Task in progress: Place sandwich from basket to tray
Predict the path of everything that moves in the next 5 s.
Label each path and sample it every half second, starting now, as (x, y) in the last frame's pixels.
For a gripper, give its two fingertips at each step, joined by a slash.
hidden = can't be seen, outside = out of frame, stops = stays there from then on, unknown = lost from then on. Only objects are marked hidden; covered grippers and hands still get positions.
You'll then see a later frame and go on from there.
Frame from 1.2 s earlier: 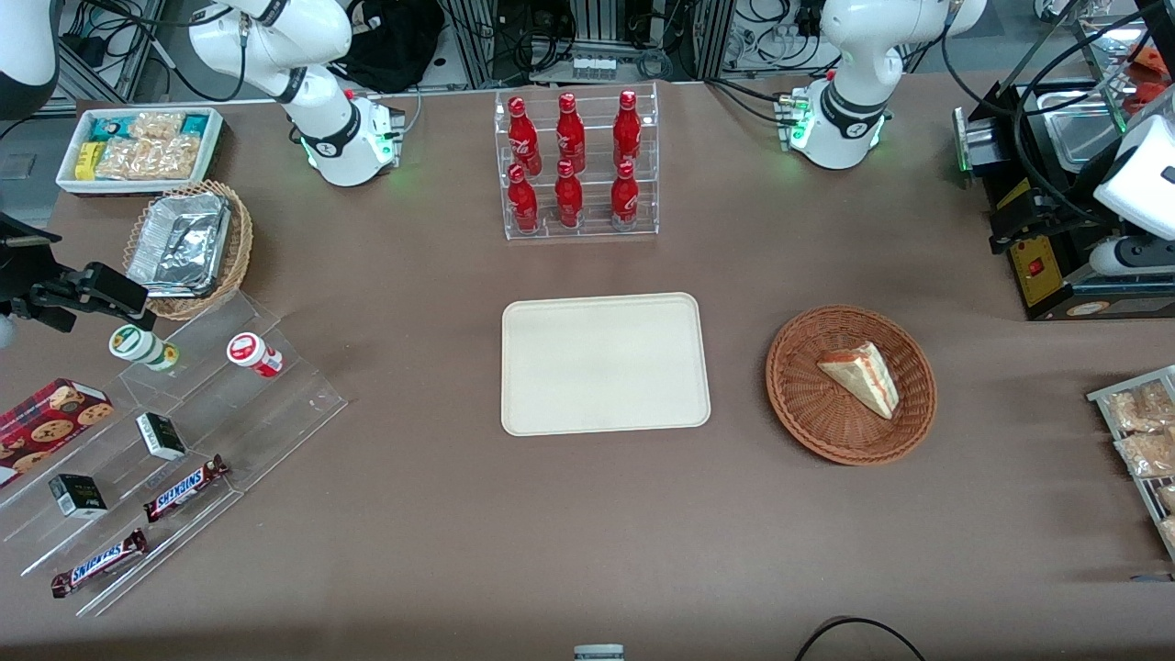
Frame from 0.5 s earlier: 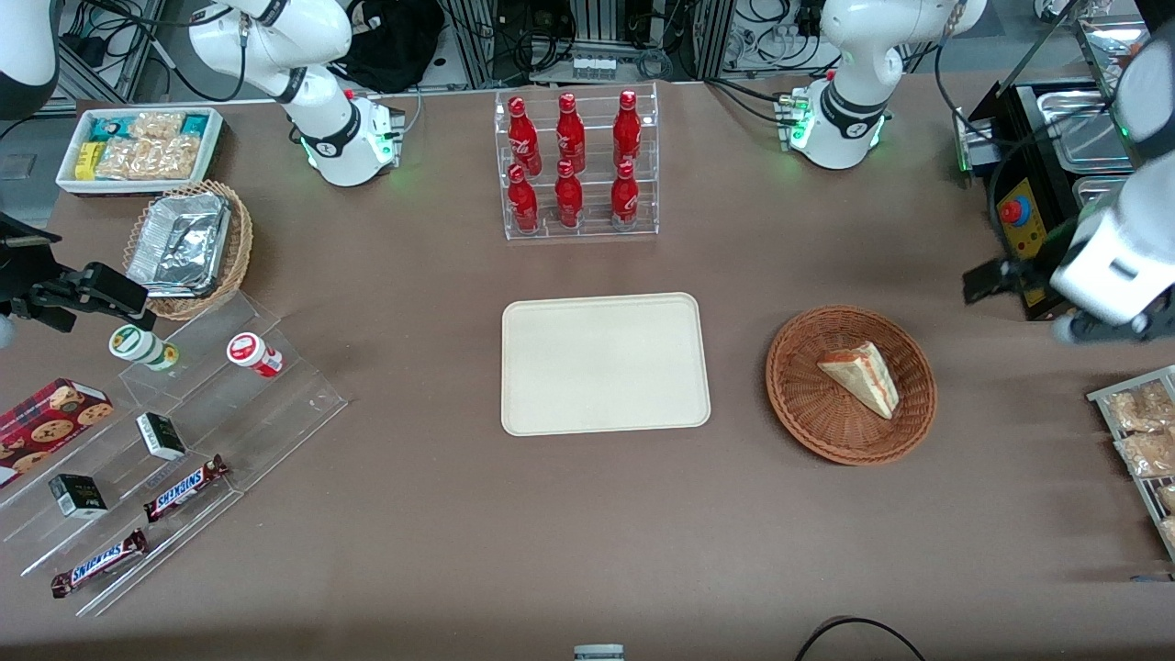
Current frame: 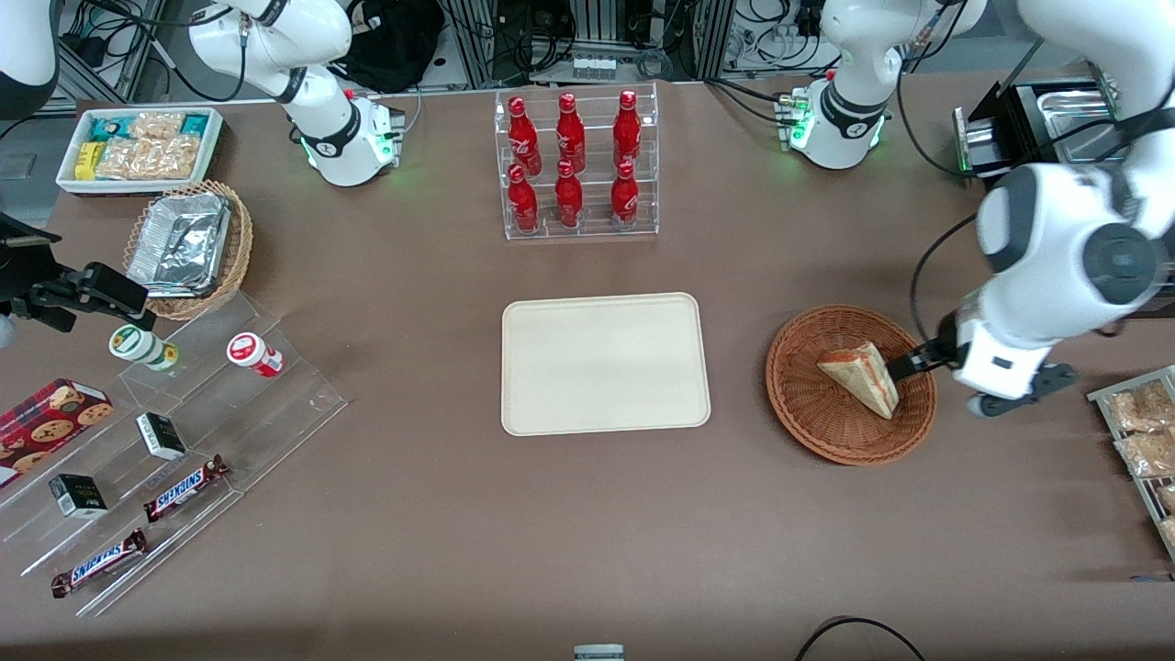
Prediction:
triangular sandwich: (861, 376) (861, 376) (861, 376) (862, 376) (864, 376) (867, 376) (751, 366) (693, 363) (638, 361) (599, 360) (599, 360)
gripper: (896, 373)/(947, 351) (861, 381)/(896, 349) (857, 367)/(891, 335) (850, 369)/(884, 337) (861, 369)/(873, 357) (869, 359)/(875, 354) (747, 331)/(755, 329) (643, 322)/(651, 322) (607, 339)/(614, 338) (597, 336)/(607, 335) (582, 347)/(627, 342)

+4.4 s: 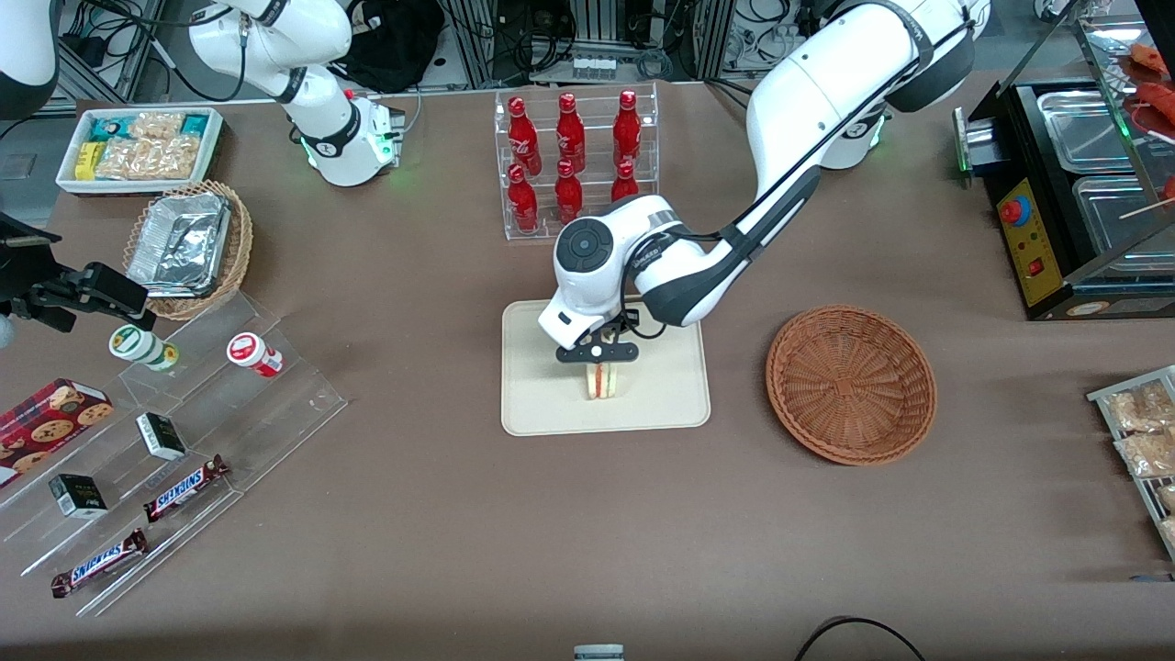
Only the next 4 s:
gripper: (598, 336)/(606, 336) (586, 342)/(621, 339) (615, 359)/(669, 341) (746, 336)/(804, 305) (851, 295)/(920, 268) (928, 268)/(1003, 252) (994, 247)/(1073, 241) (997, 244)/(1078, 238) (1009, 226)/(1091, 218)

